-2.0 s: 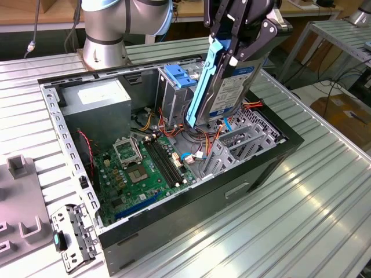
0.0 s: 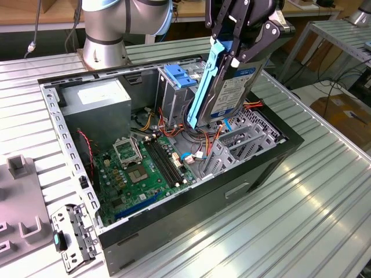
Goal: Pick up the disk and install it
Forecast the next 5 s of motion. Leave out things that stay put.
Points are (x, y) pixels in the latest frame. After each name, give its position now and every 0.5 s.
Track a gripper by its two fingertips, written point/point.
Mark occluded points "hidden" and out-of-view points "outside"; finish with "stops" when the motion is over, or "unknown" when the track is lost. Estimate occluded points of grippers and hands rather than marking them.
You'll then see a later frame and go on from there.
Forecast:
hard disk in blue caddy: (229, 82) (234, 86) (240, 89) (246, 93) (252, 96) (256, 97) (257, 98) (257, 98) (257, 99) (259, 101) (259, 102)
gripper: (216, 65)/(227, 76) (218, 68)/(228, 79) (226, 70)/(236, 80) (234, 78)/(244, 88) (241, 80)/(252, 91) (247, 82)/(258, 93) (248, 83)/(258, 93) (247, 83)/(258, 93) (248, 83)/(258, 94) (249, 86)/(260, 96) (251, 87)/(261, 97)

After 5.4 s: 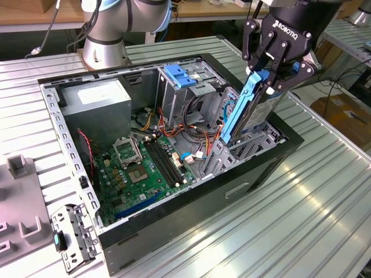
hard disk in blue caddy: (258, 103) (257, 104) (255, 106) (255, 106) (251, 114) (243, 131) (231, 153) stops
gripper: (250, 89)/(261, 99) (249, 90)/(260, 100) (248, 91)/(259, 102) (248, 92)/(258, 102) (248, 92)/(258, 102) (245, 91)/(260, 106) (243, 96)/(258, 111) (243, 106)/(250, 113) (244, 114)/(244, 114) (242, 118)/(242, 118) (240, 122)/(241, 122)

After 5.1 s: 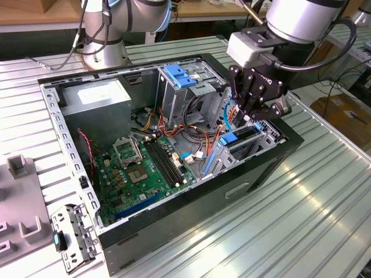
gripper: (240, 123)/(240, 123) (240, 124)/(240, 124) (240, 124)/(240, 124) (240, 124)/(240, 124) (243, 122)/(243, 123) (252, 119)/(252, 119) (252, 119)/(252, 119) (253, 117)/(253, 117) (258, 115)/(258, 115) (265, 112)/(265, 112) (268, 110)/(268, 110)

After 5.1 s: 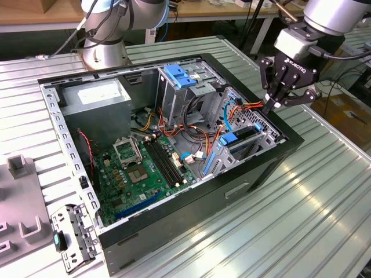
gripper: (268, 110)/(268, 110) (268, 110)/(269, 110) (268, 110)/(269, 110) (268, 110)/(269, 110) (268, 110)/(269, 110) (268, 110)/(269, 110) (268, 110)/(269, 110) (268, 109)/(268, 109) (268, 106)/(268, 107) (270, 104)/(270, 104) (271, 102)/(271, 102)

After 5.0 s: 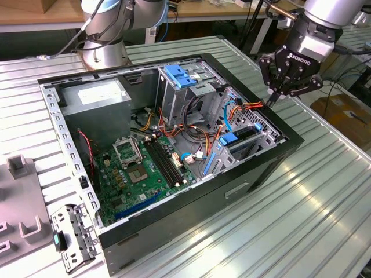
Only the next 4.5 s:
gripper: (271, 102)/(271, 102) (268, 101)/(273, 103) (267, 102)/(274, 104) (266, 101)/(275, 104) (266, 101)/(275, 104) (266, 101)/(275, 104) (266, 101)/(275, 104) (266, 101)/(275, 104) (264, 100)/(273, 103) (262, 100)/(271, 103)

